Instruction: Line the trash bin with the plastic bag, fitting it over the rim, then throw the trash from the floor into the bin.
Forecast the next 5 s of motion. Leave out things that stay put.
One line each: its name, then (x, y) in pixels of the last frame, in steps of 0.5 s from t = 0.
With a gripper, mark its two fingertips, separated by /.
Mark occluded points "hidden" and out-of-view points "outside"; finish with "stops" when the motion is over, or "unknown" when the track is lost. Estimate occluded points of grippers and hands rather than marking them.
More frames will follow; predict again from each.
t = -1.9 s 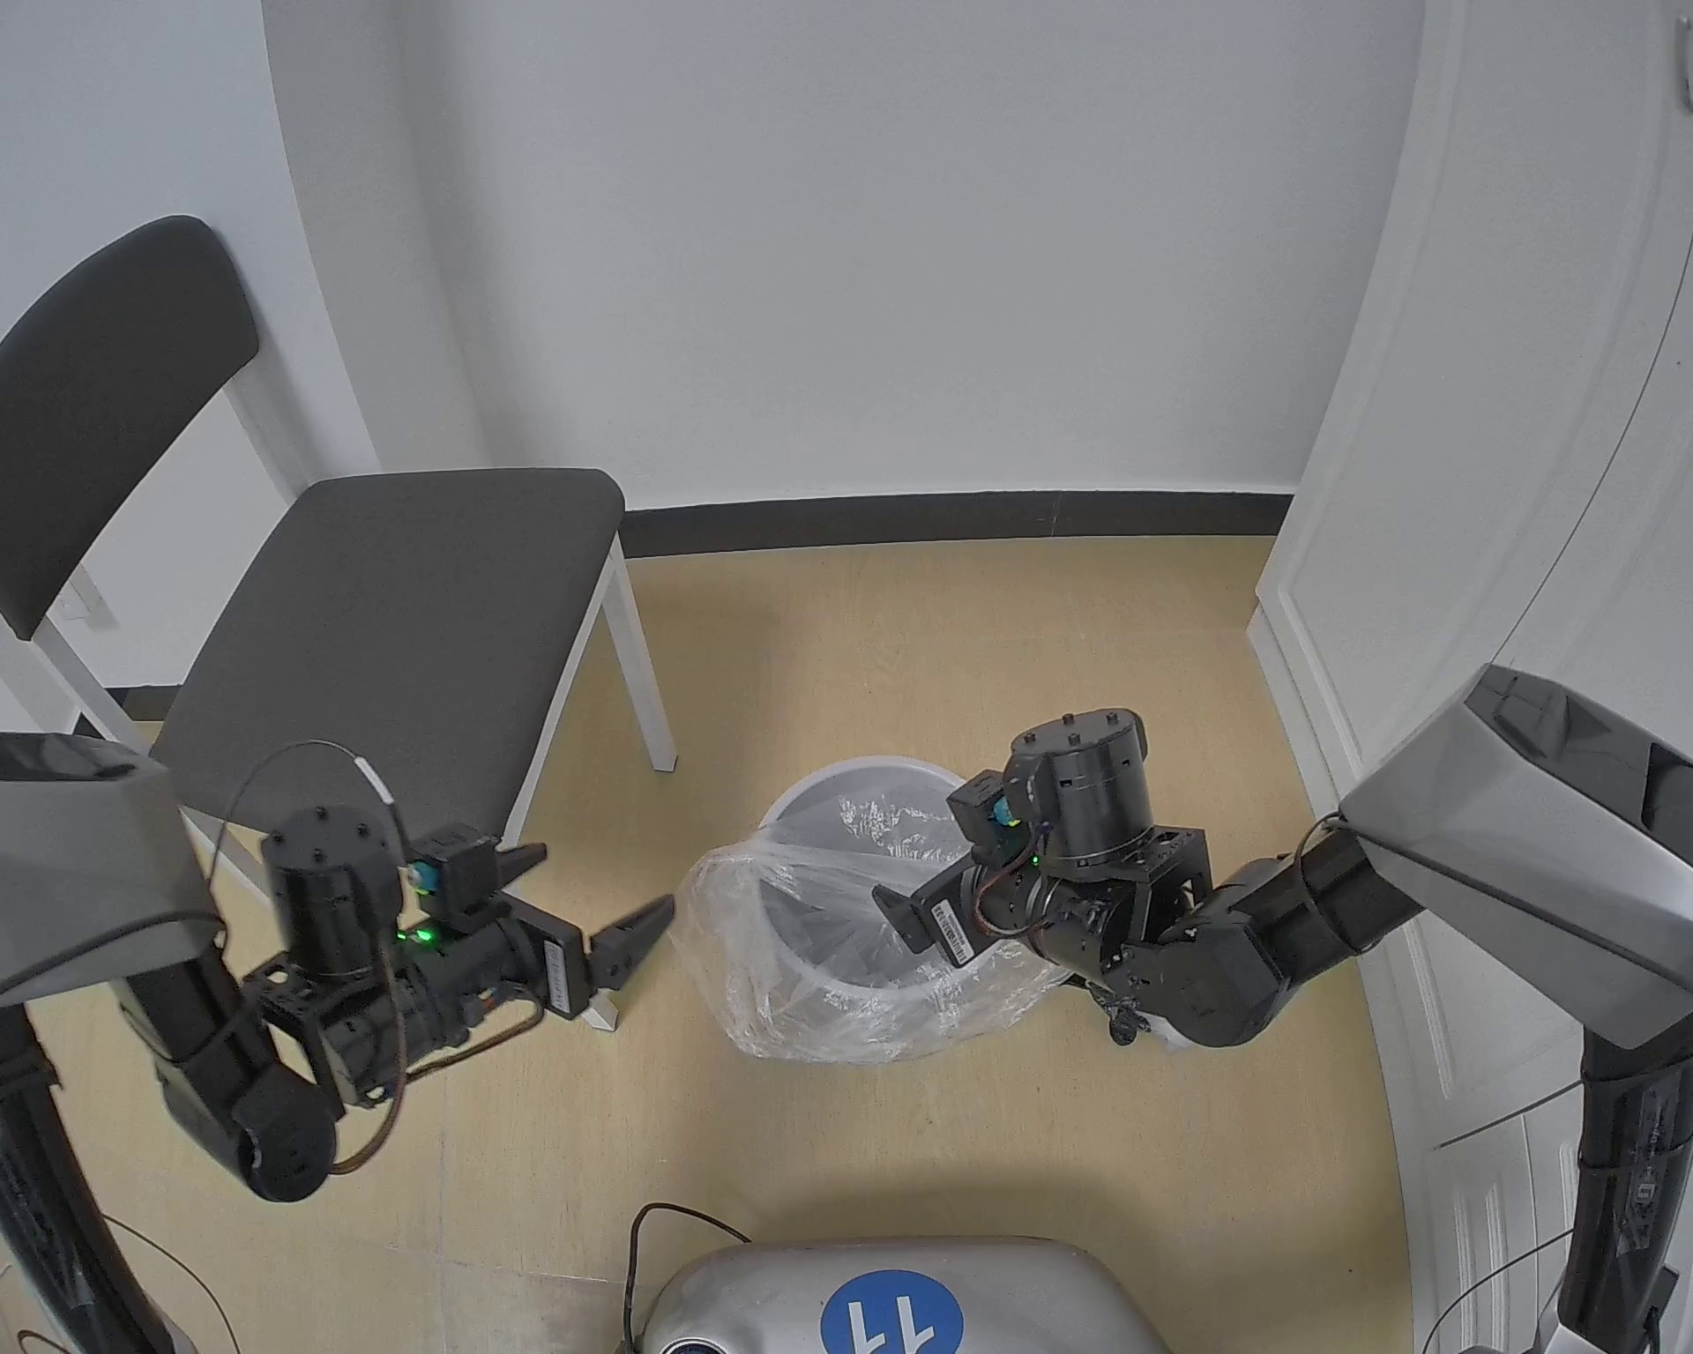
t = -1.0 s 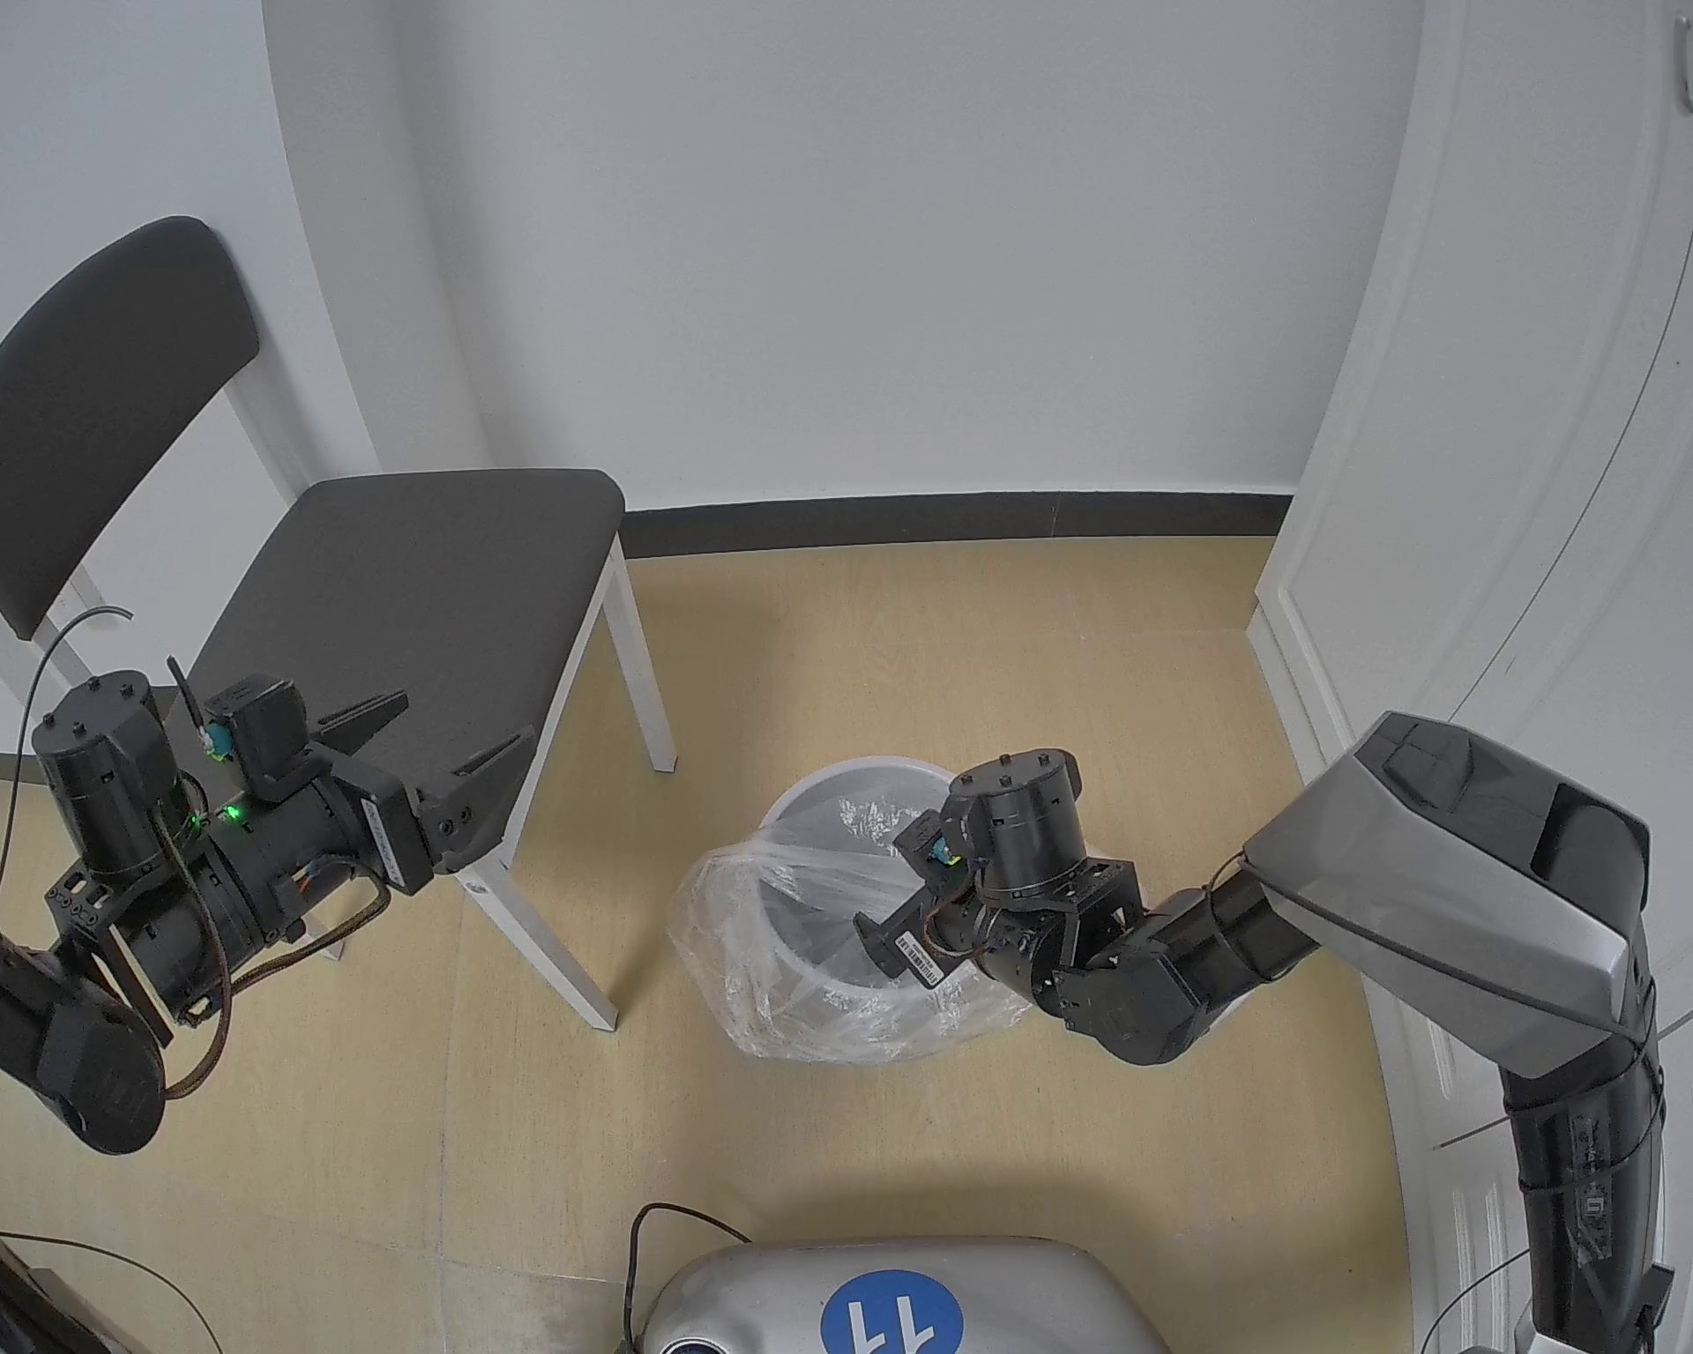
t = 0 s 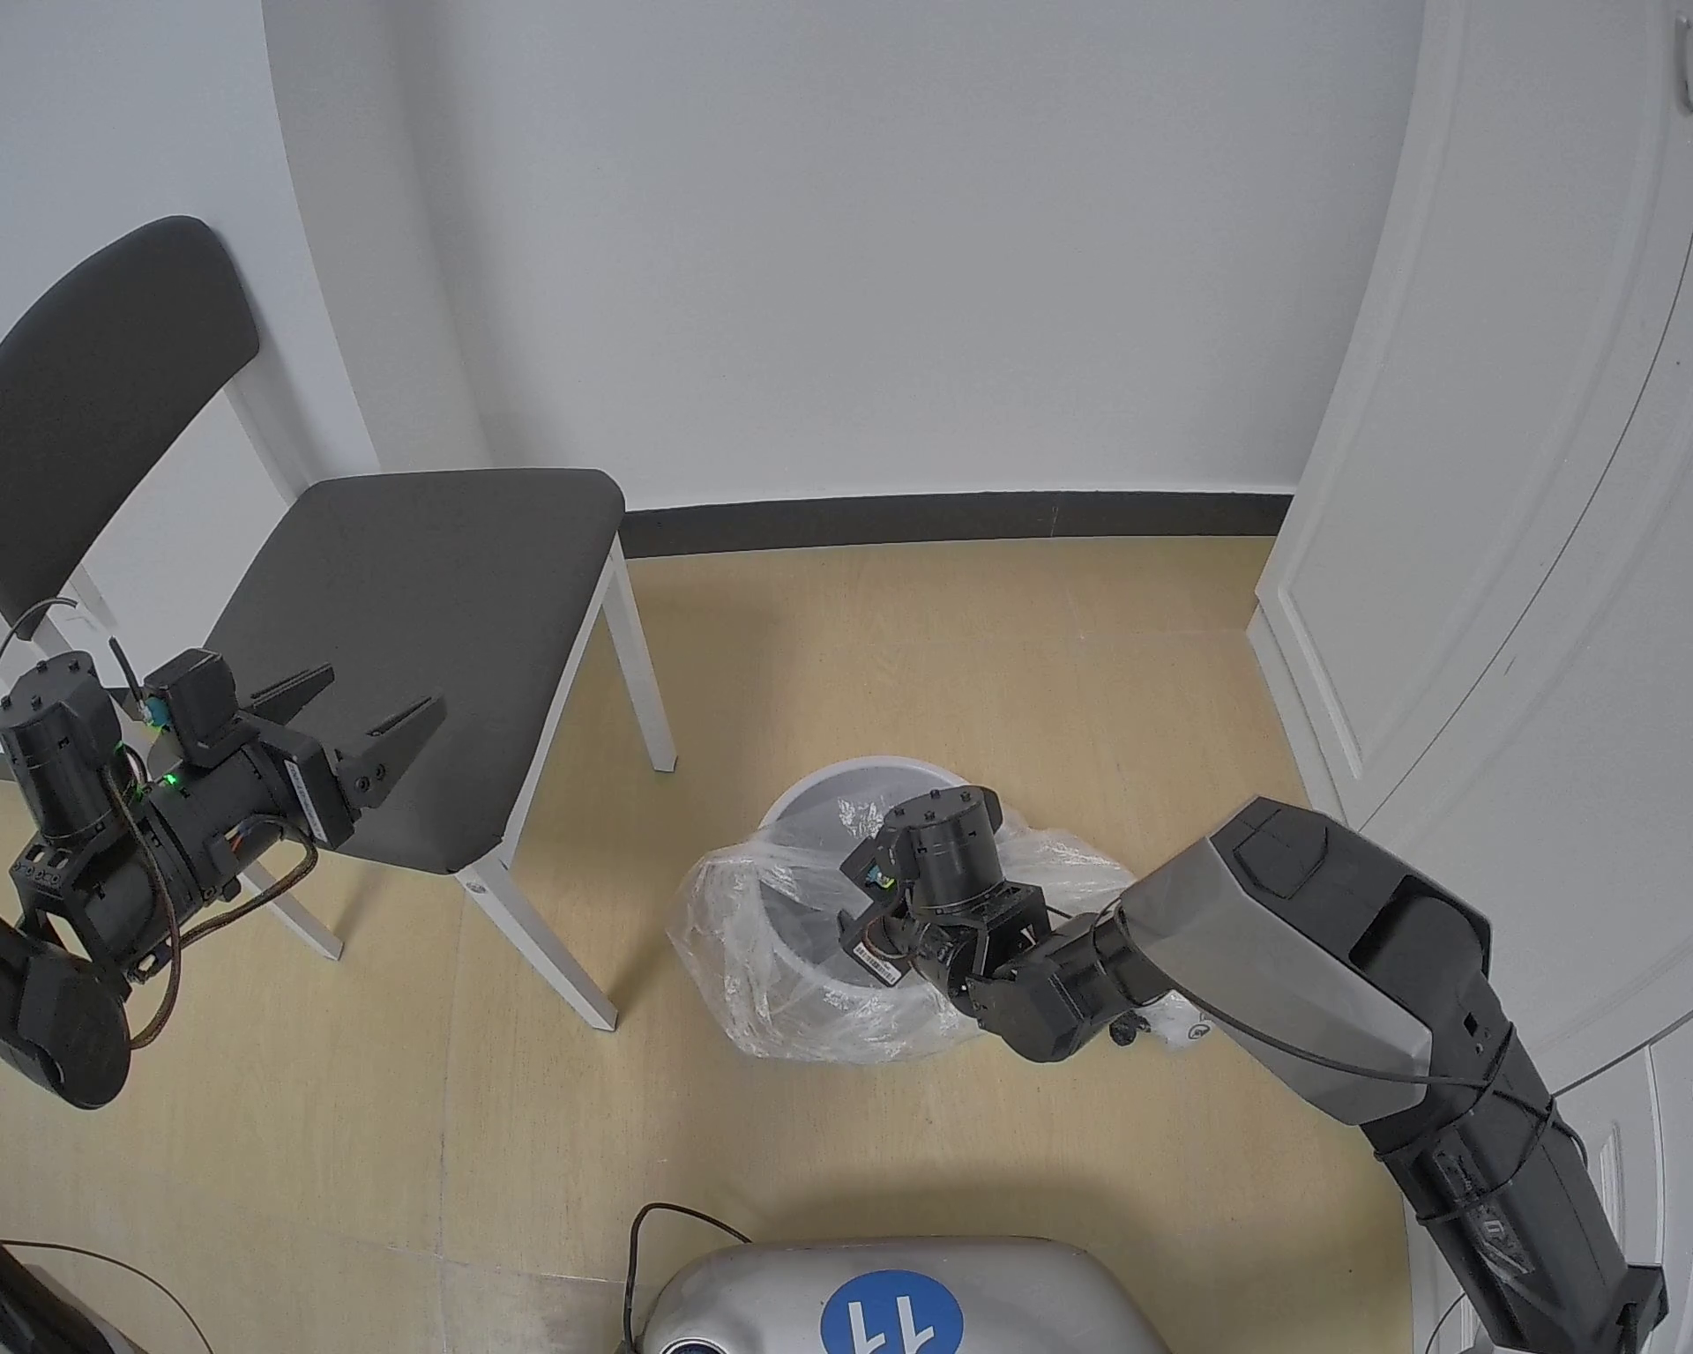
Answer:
clear plastic bag: (886, 931) (879, 916) (885, 897) (889, 885) (884, 878) (881, 873) (883, 873) (885, 873) (886, 866) (886, 848) (885, 846)
robot's left gripper: (326, 673)/(433, 698) (309, 651)/(417, 676) (300, 640)/(408, 663) (300, 639)/(408, 662) (305, 642)/(413, 667) (356, 636)/(468, 670) (585, 695)/(724, 741) (723, 738)/(848, 783) (676, 743)/(778, 798) (655, 733)/(754, 780) (638, 734)/(736, 774)
robot's right gripper: (848, 910)/(914, 840) (880, 827)/(885, 823) (898, 713)/(903, 709) (920, 674)/(925, 671) (878, 681)/(965, 619) (894, 751)/(1000, 683) (996, 806)/(1119, 768) (1013, 833)/(1133, 815) (1025, 825)/(1138, 818) (1030, 750)/(1140, 758) (1038, 731)/(1140, 747)

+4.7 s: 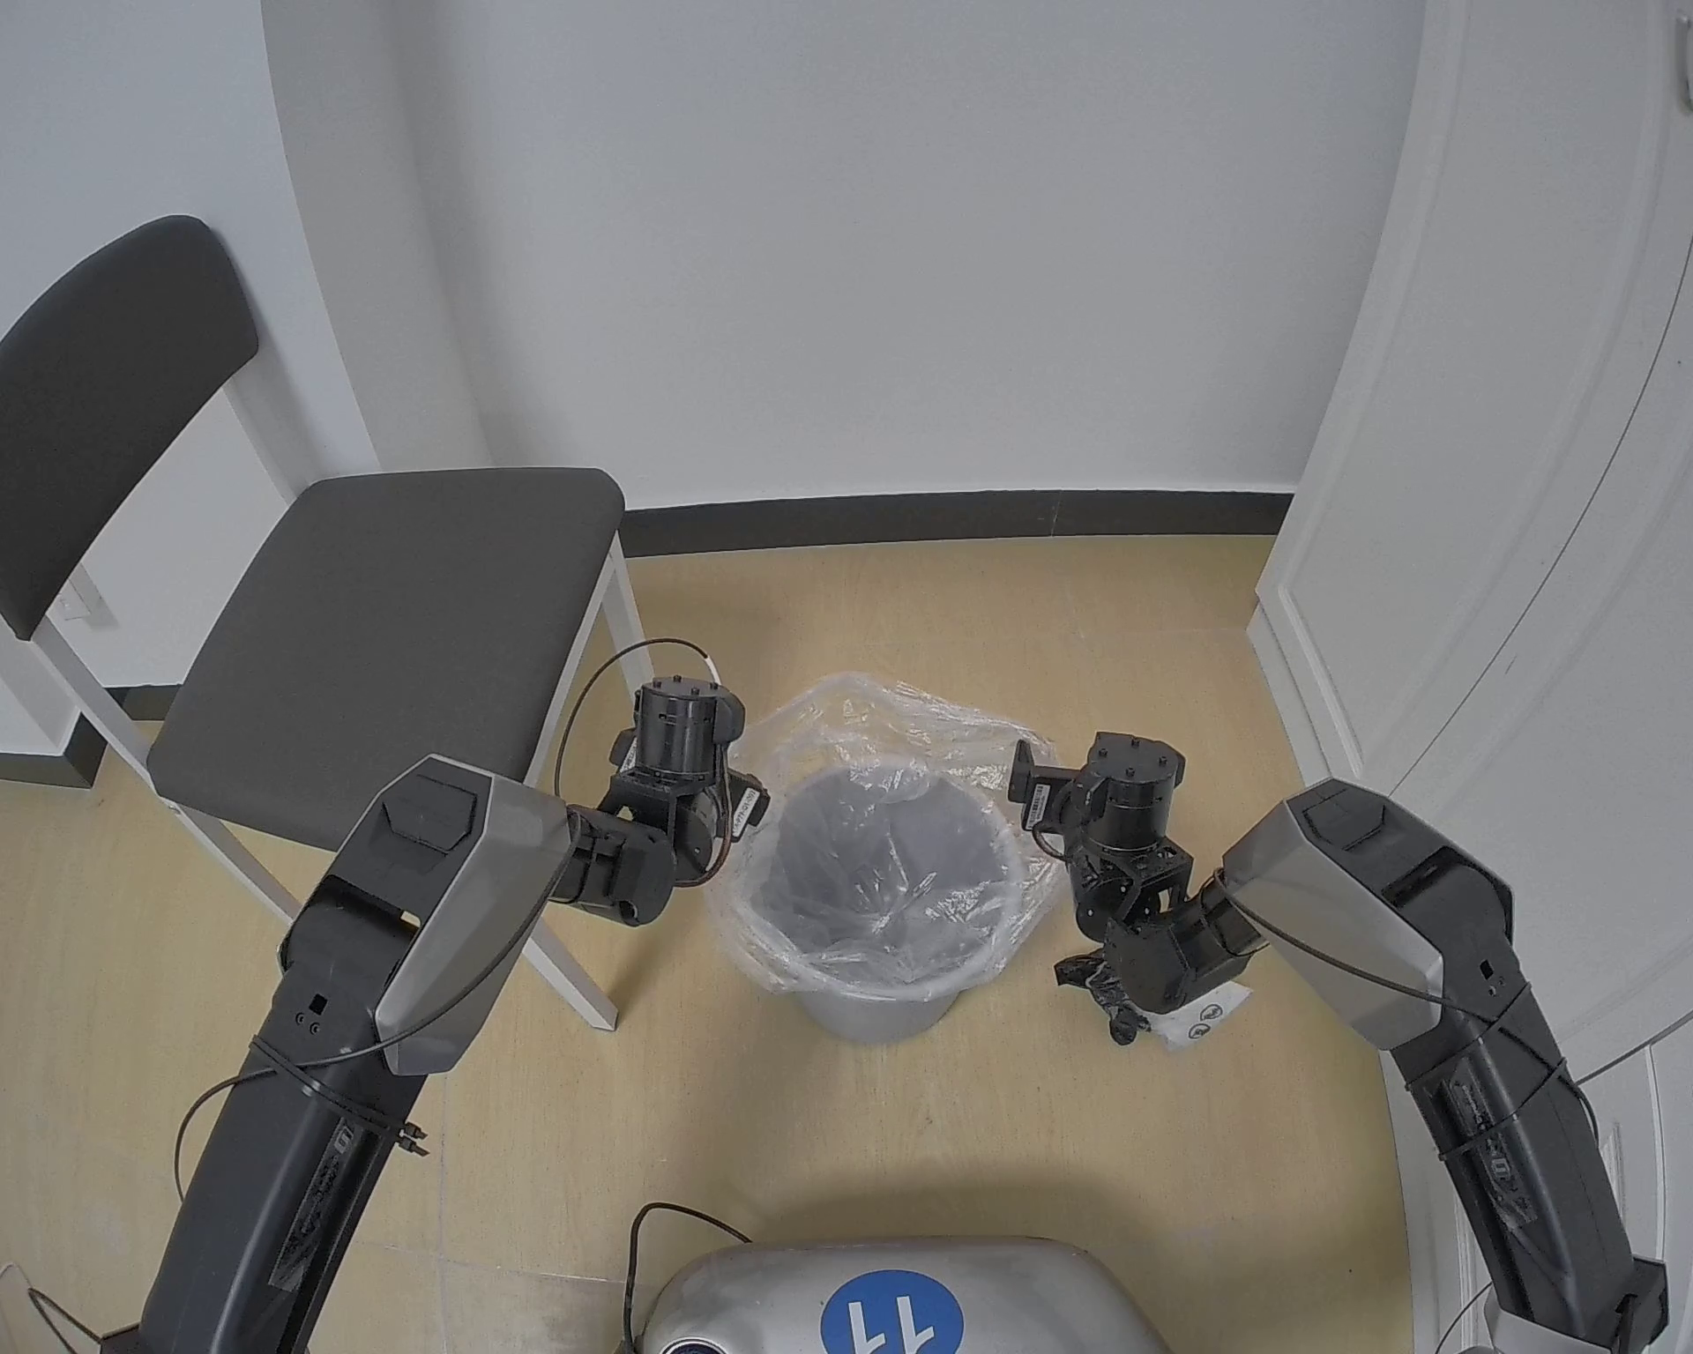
clear plastic bag: (886, 841) (885, 850) (883, 857) (882, 858) (881, 859) (878, 854) (871, 861) (867, 875) stops
light gray trash bin: (881, 899) (881, 899) (881, 899) (881, 899) (881, 899) (881, 899) (877, 904) (876, 922) (869, 939) stops
robot's left gripper: (645, 734)/(743, 778) (646, 734)/(744, 773) (633, 766)/(728, 805) (637, 781)/(735, 813) (636, 753)/(736, 780) (619, 726)/(721, 748) (638, 759)/(737, 787) (648, 804)/(745, 828) (656, 785)/(755, 810) (616, 742)/(714, 768) (615, 772)/(710, 800)
robot's right gripper: (1028, 743)/(1134, 755) (1041, 744)/(1140, 760) (1037, 790)/(1133, 808) (1045, 773)/(1140, 795) (1027, 758)/(1117, 790) (1020, 716)/(1112, 748) (1016, 770)/(1105, 797) (1012, 802)/(1102, 826) (1003, 824)/(1096, 839) (1019, 770)/(1112, 788) (1023, 811)/(1115, 830)

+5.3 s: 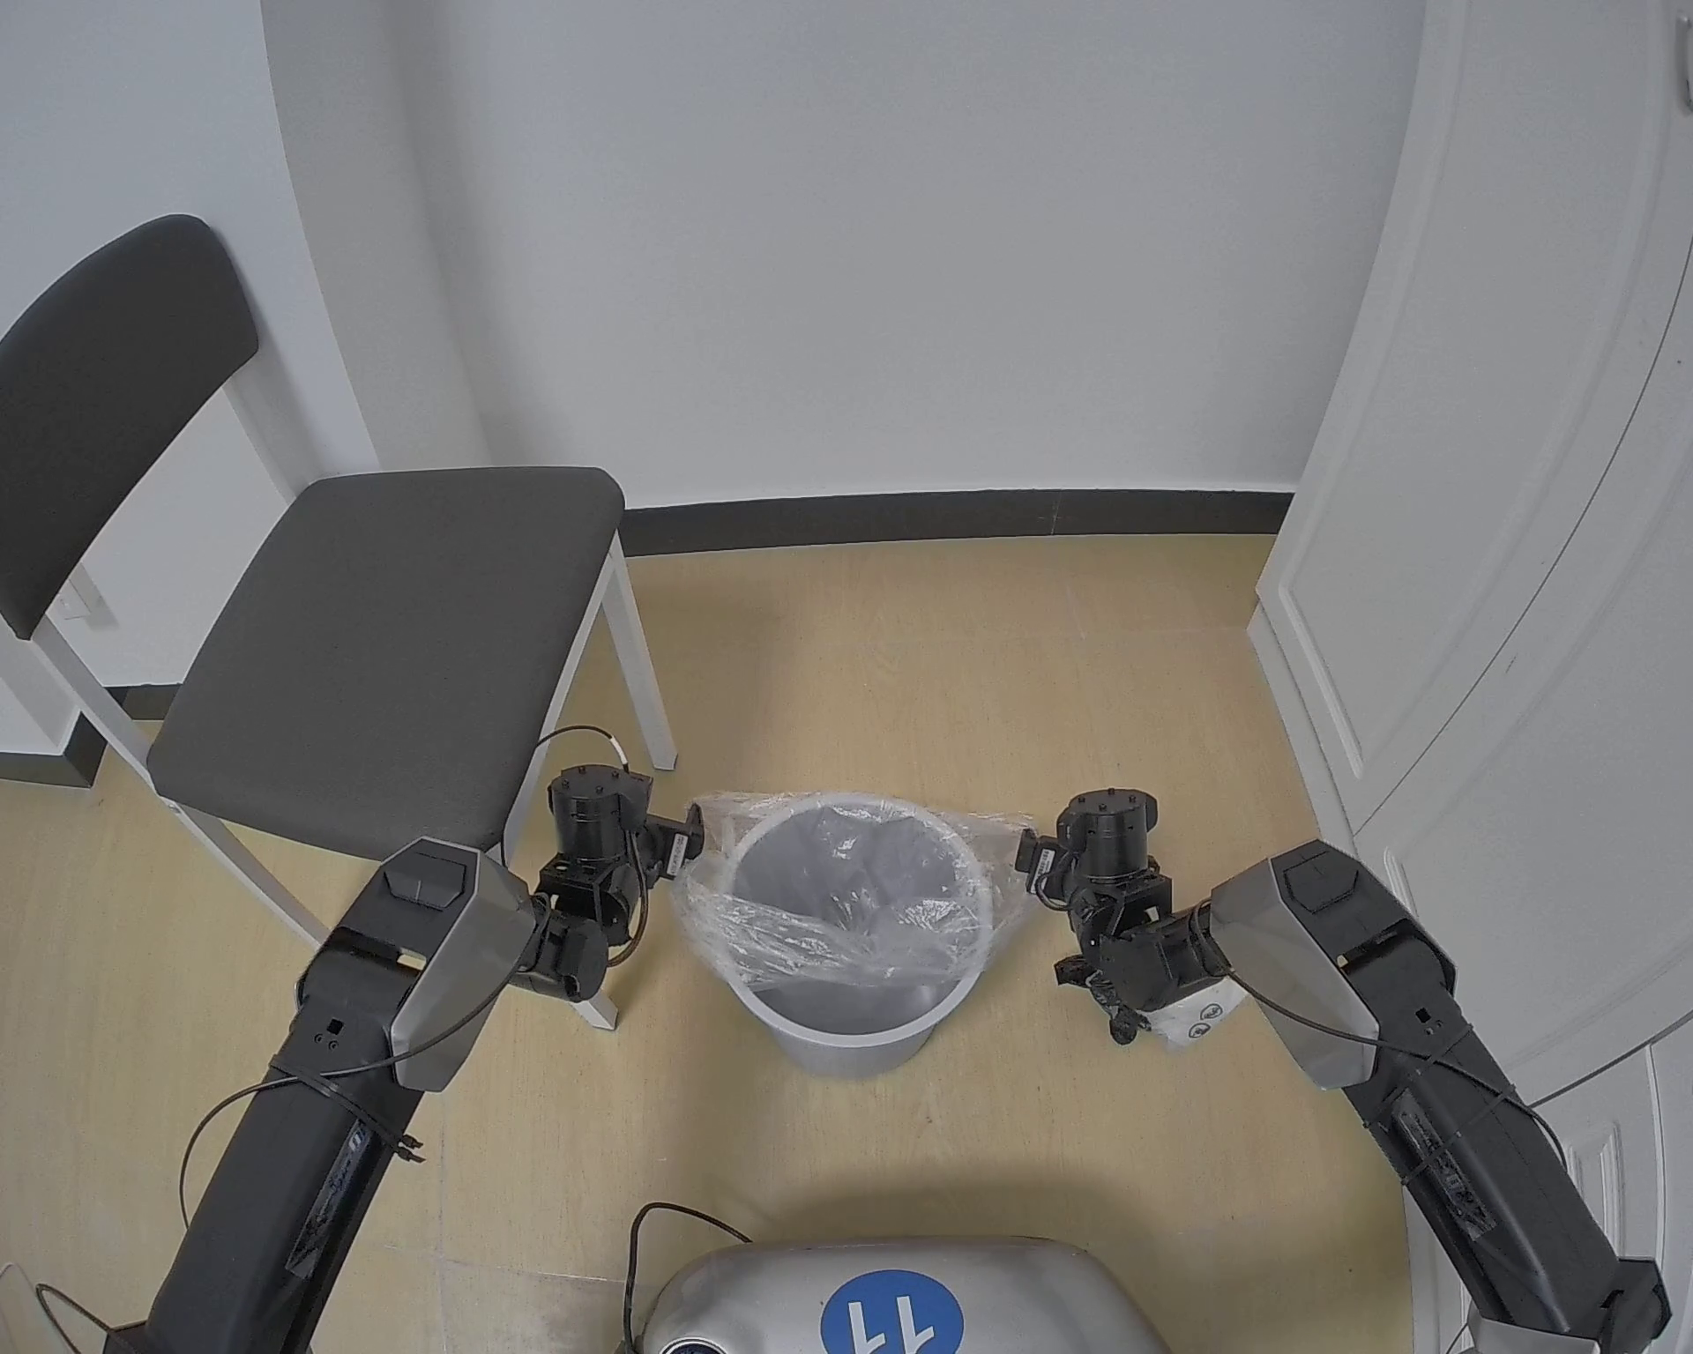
clear plastic bag: (857, 891) (865, 898) (870, 896) (868, 883) (866, 870) (862, 840) (857, 807) stops
light gray trash bin: (857, 936) (857, 936) (857, 931) (856, 918) (855, 904) (853, 876) (852, 846) stops
robot's left gripper: (595, 783)/(690, 808) (610, 803)/(708, 838) (633, 722)/(730, 777) (666, 670)/(777, 717) (661, 682)/(795, 730) (589, 591)/(744, 634) (497, 523)/(642, 560) (317, 371)/(454, 371) (318, 392)/(462, 396) (194, 367)/(333, 352) (21, 459)/(104, 403)
robot's right gripper: (1032, 832)/(1125, 849) (1049, 830)/(1146, 842) (1072, 795)/(1177, 786) (1083, 785)/(1190, 773) (1091, 767)/(1199, 757) (1047, 784)/(1161, 767) (939, 713)/(1060, 673) (838, 812)/(941, 735) (815, 843)/(914, 763) (815, 839)/(920, 754) (811, 833)/(916, 745)

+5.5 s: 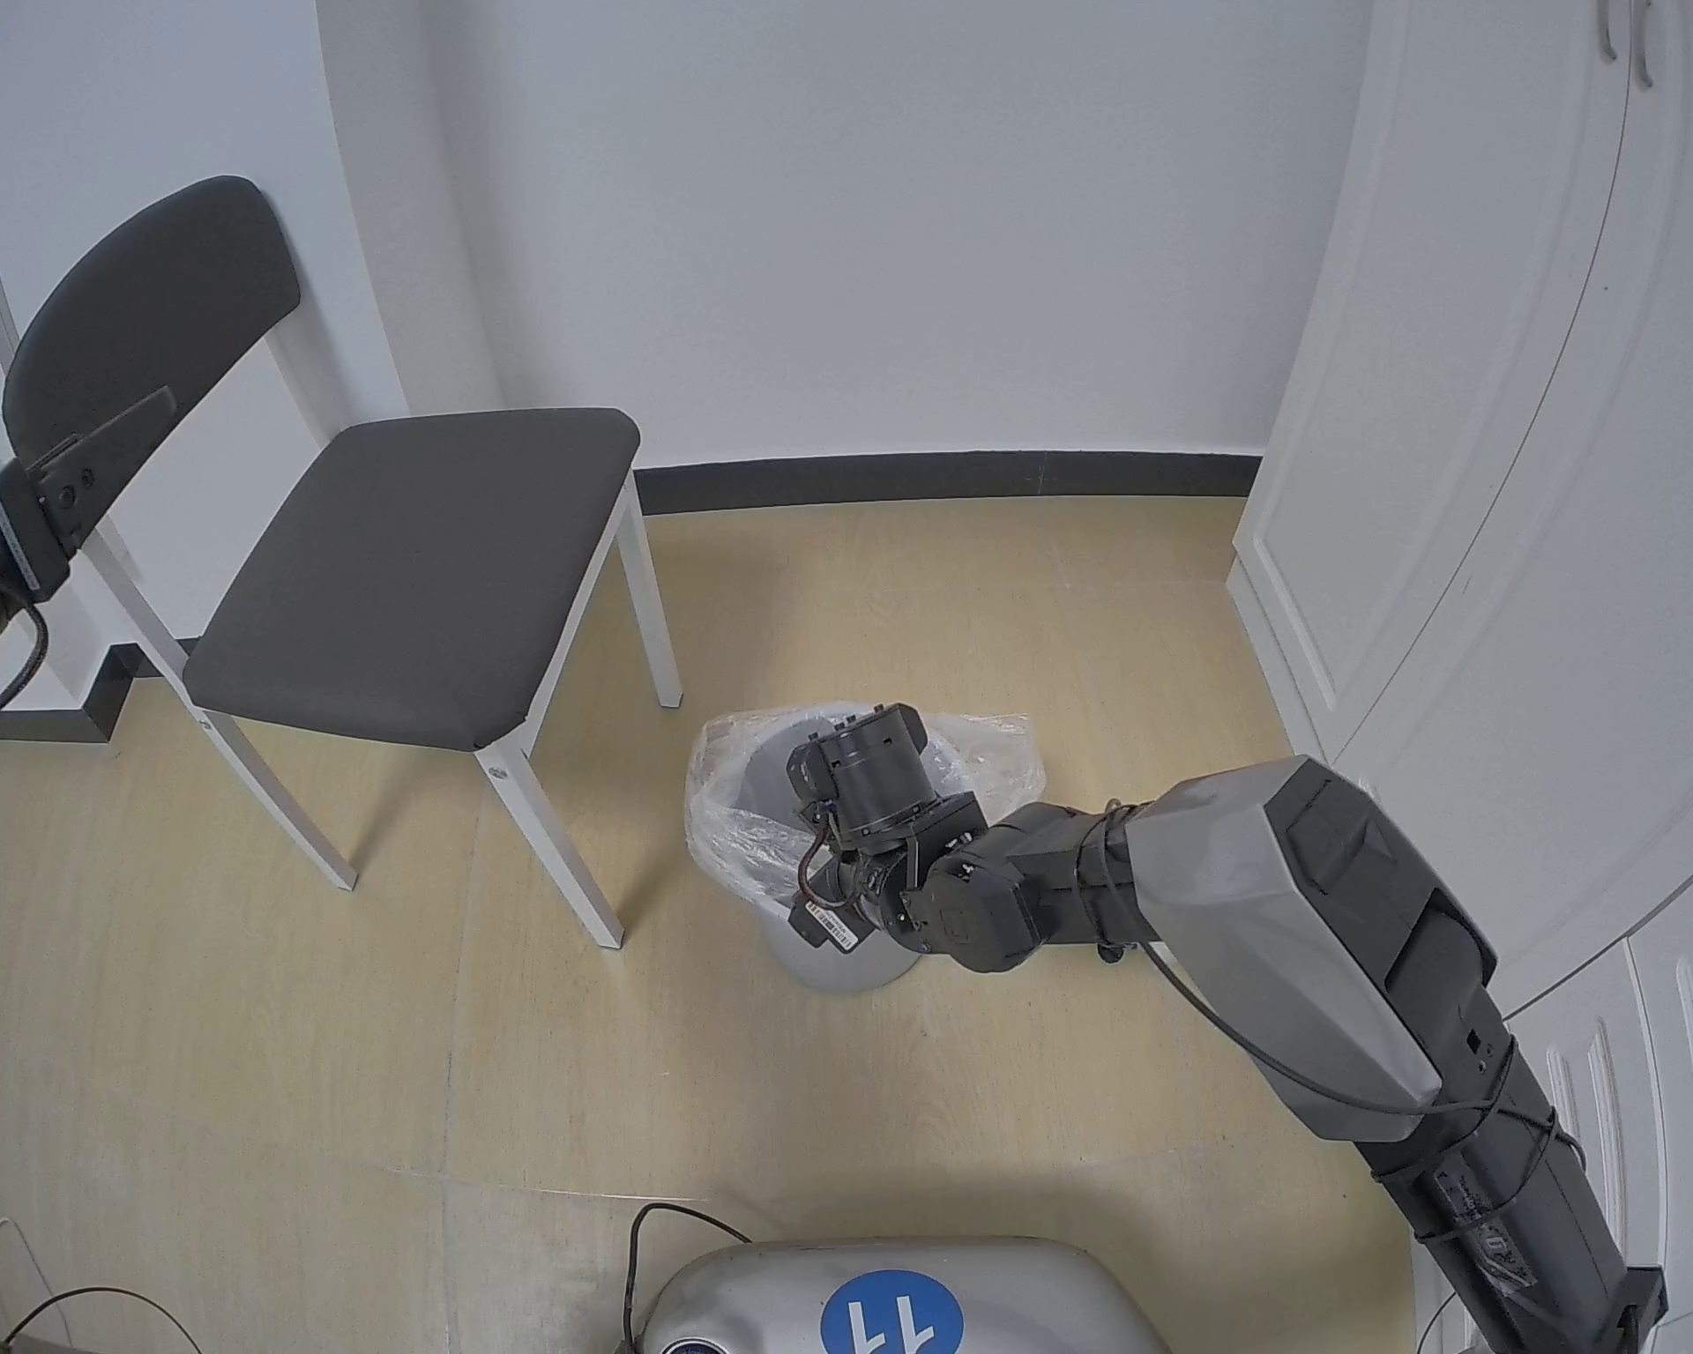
clear plastic bag: (857, 807) (856, 809) (855, 811) (846, 829) (847, 849) stops
robot's left gripper: (76, 447)/(163, 399) (140, 473)/(237, 429) (155, 480)/(254, 440) (154, 473)/(253, 433) (162, 485)/(262, 446) (164, 490)/(264, 452) (162, 488)/(262, 449) (169, 495)/(269, 458) (178, 490)/(281, 460) (190, 511)/(297, 494) (197, 518)/(304, 502)
robot's right gripper: (806, 896)/(898, 808) (817, 924)/(904, 840) (853, 887)/(866, 875) (772, 940)/(777, 935) (843, 1027)/(848, 1023) (823, 1034)/(827, 1029) (818, 1032)/(822, 1028) (832, 926)/(838, 922) (893, 869)/(1008, 818) (968, 900)/(1075, 855) (993, 915)/(1090, 875)

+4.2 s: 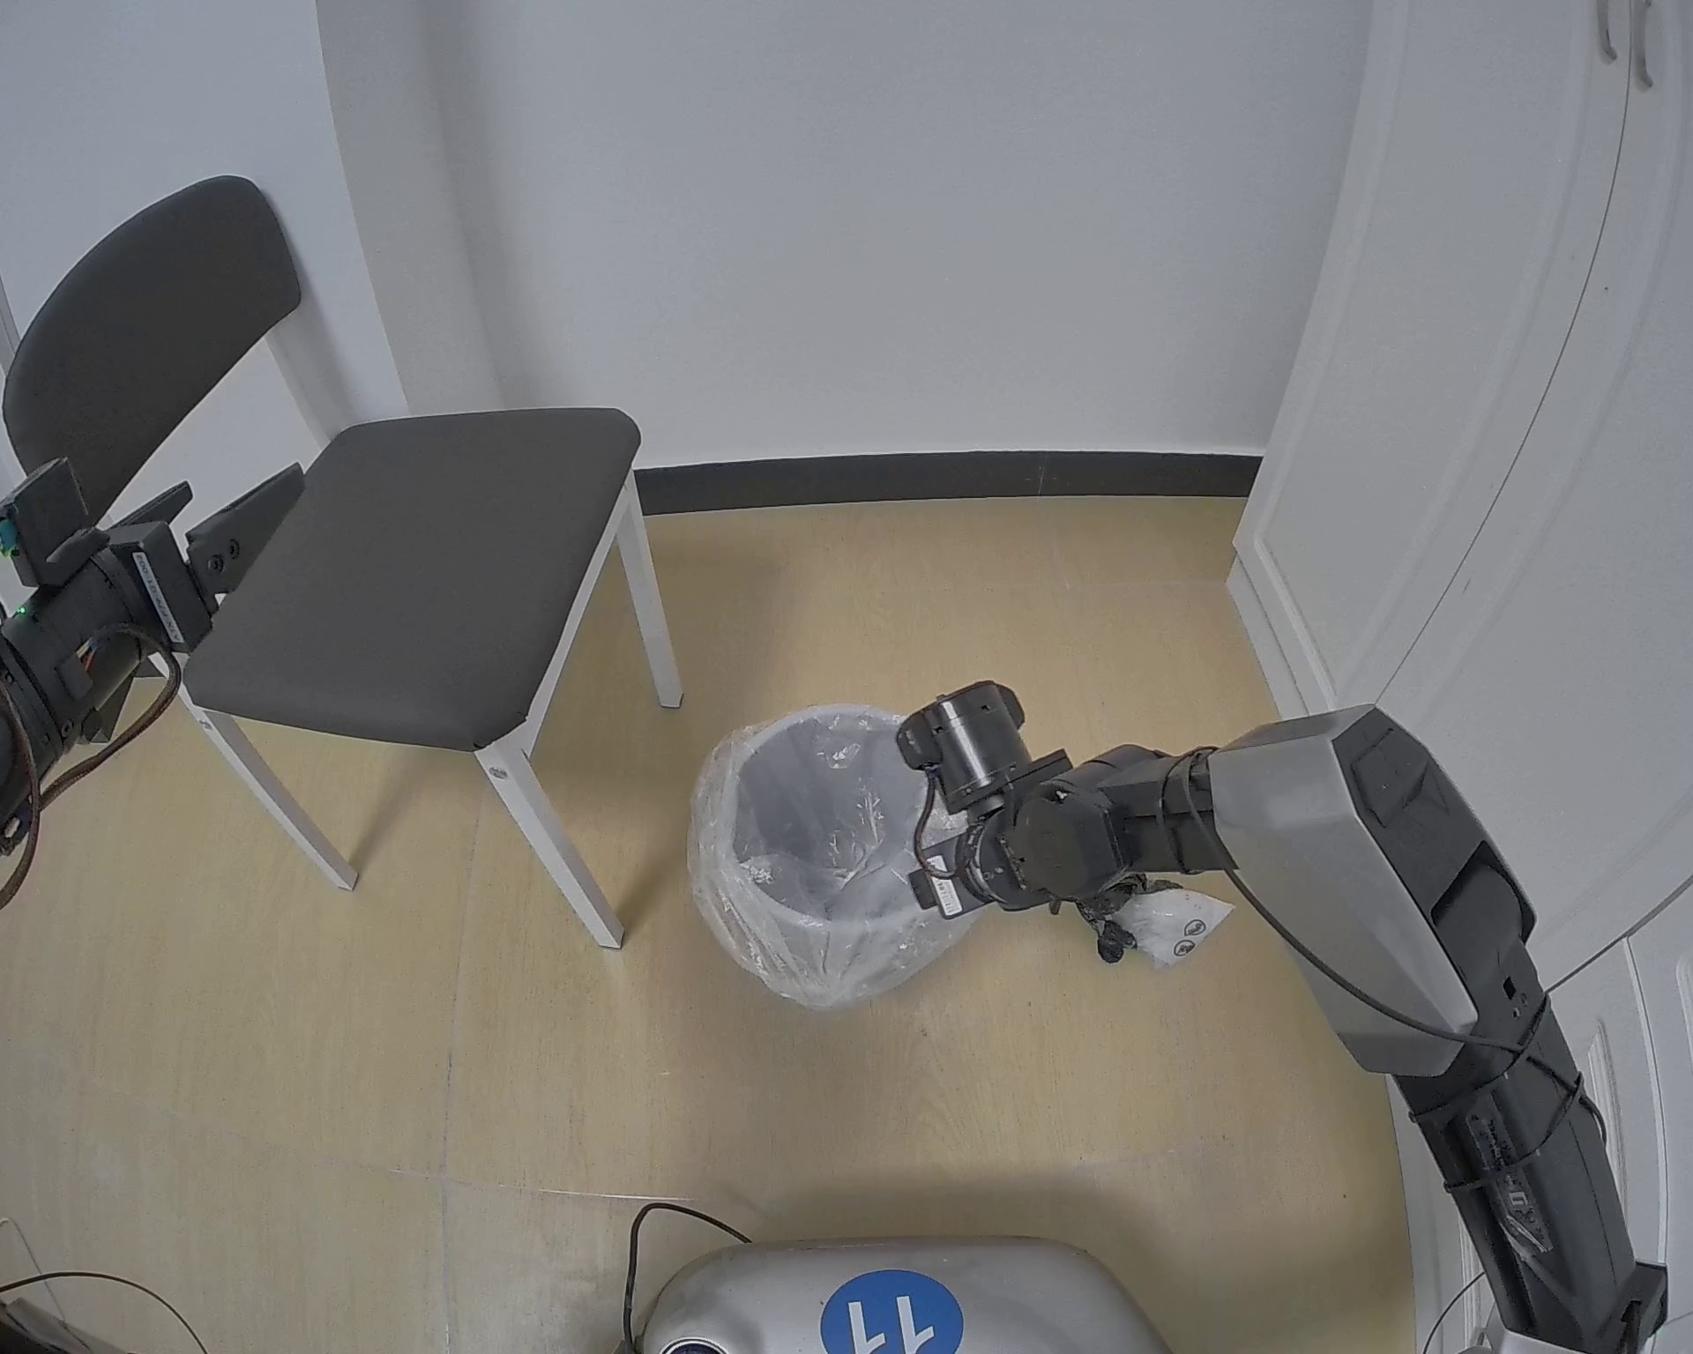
robot's left gripper: (185, 495)/(291, 477) (192, 513)/(299, 496) (203, 521)/(310, 506) (207, 527)/(315, 513) (216, 542)/(324, 530) (223, 545)/(332, 535) (211, 524)/(319, 511) (211, 526)/(319, 514) (216, 531)/(325, 521) (230, 545)/(340, 542) (251, 537)/(366, 537)
robot's right gripper: (935, 878)/(1046, 831) (982, 921)/(1085, 877) (999, 935)/(1094, 892) (1035, 936)/(1132, 892) (1016, 907)/(1116, 852) (976, 919)/(1061, 849) (944, 907)/(1025, 839) (989, 884)/(993, 881) (1017, 893)/(1021, 890) (1015, 915)/(1029, 904) (1013, 937)/(1098, 875)

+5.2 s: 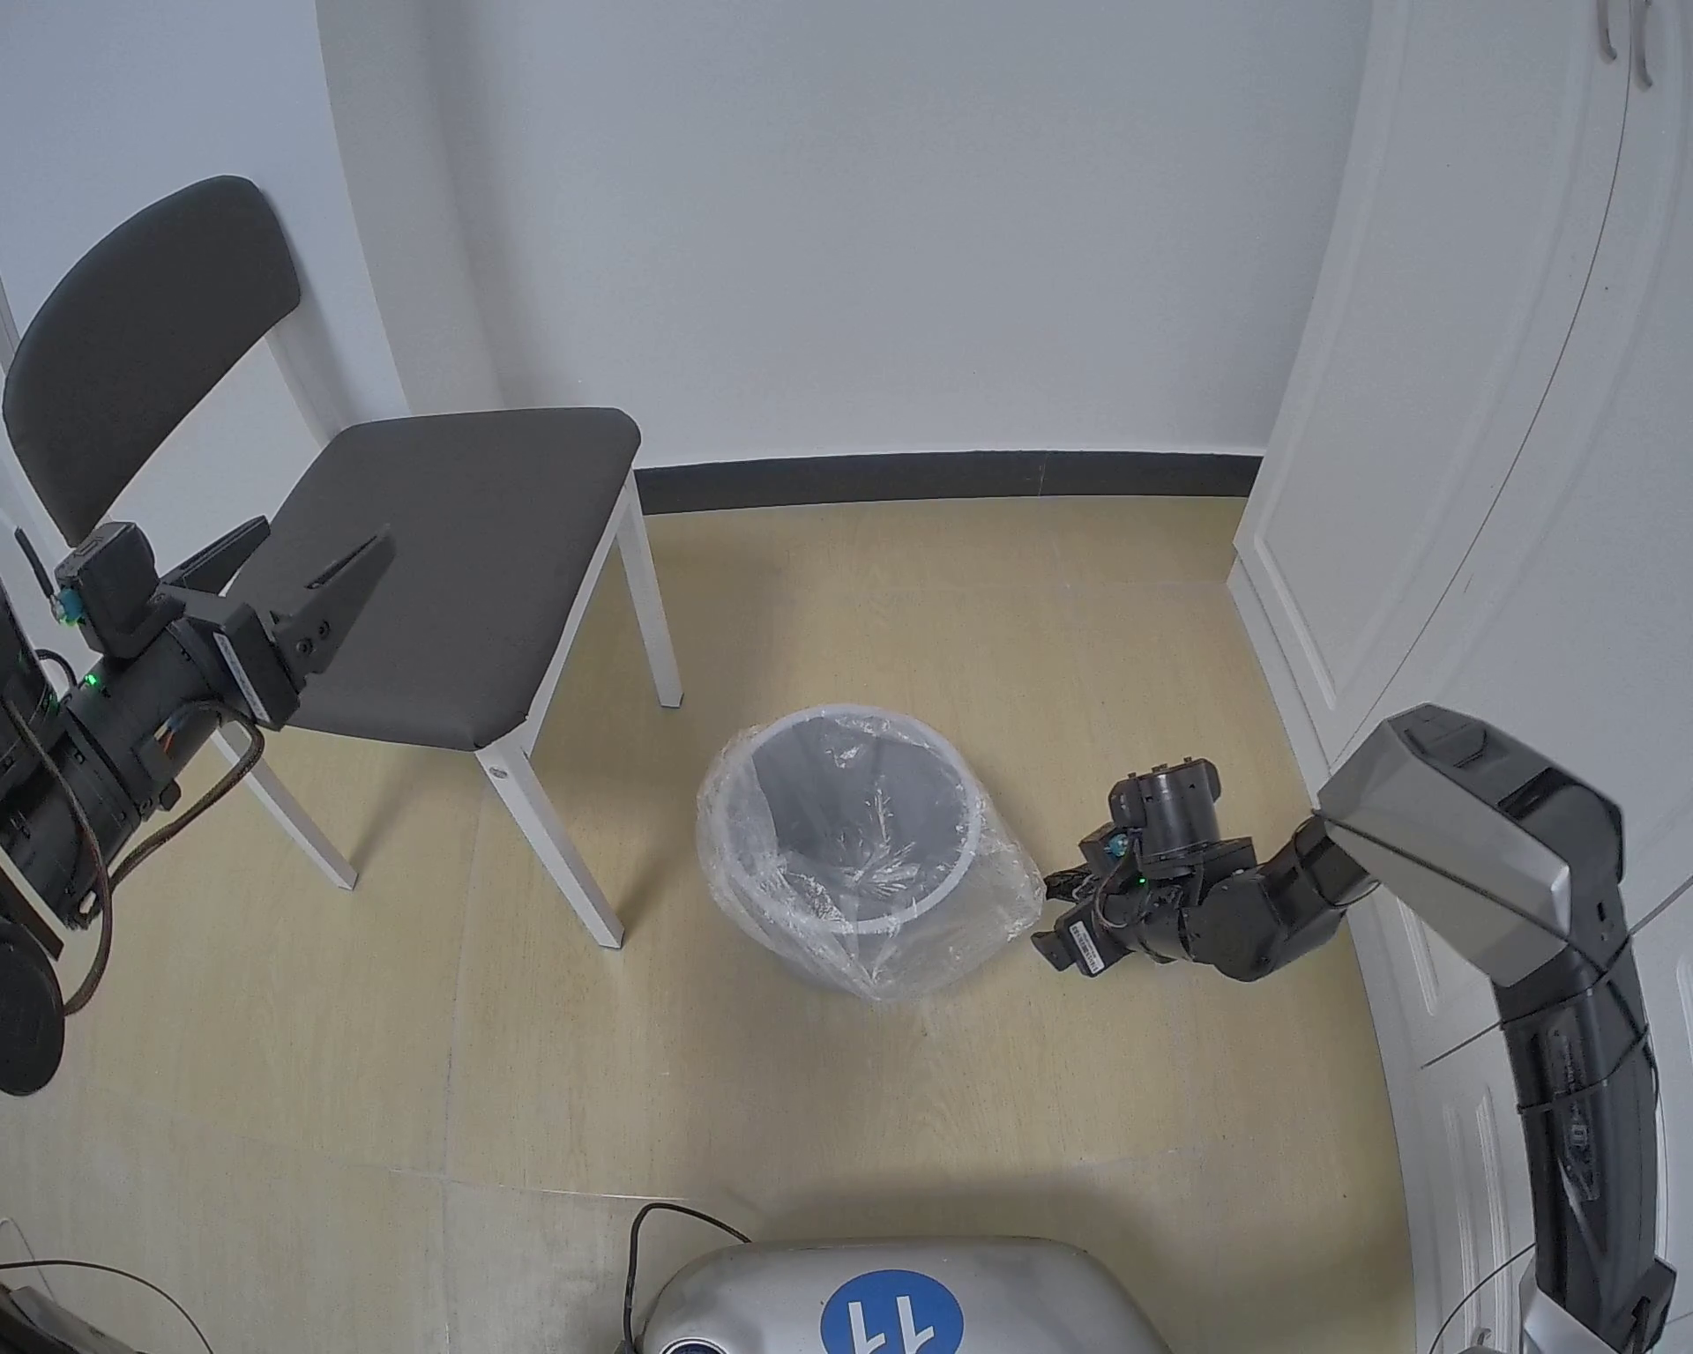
clear plastic bag: (865, 852) (865, 874) (865, 896) stops
light gray trash bin: (852, 846) (853, 866) (854, 886) stops
robot's left gripper: (263, 529)/(382, 538) (350, 620)/(489, 697) (427, 701)/(579, 786) (588, 757)/(718, 835) (684, 763)/(795, 835) (669, 809)/(762, 884) (603, 852)/(696, 923) (575, 849)/(668, 917) (671, 790)/(769, 867) (653, 812)/(744, 884) (598, 831)/(689, 897)
robot's right gripper: (1040, 936)/(1130, 874) (1121, 914)/(1239, 884) (1142, 949)/(1259, 927) (1170, 945)/(1277, 936) (1115, 991)/(1216, 1020) (1066, 929)/(1176, 958) (1075, 916)/(1184, 946) (1082, 912)/(1191, 940) (1083, 912)/(1194, 939) (1083, 923)/(1194, 948) (1082, 928)/(1192, 951)

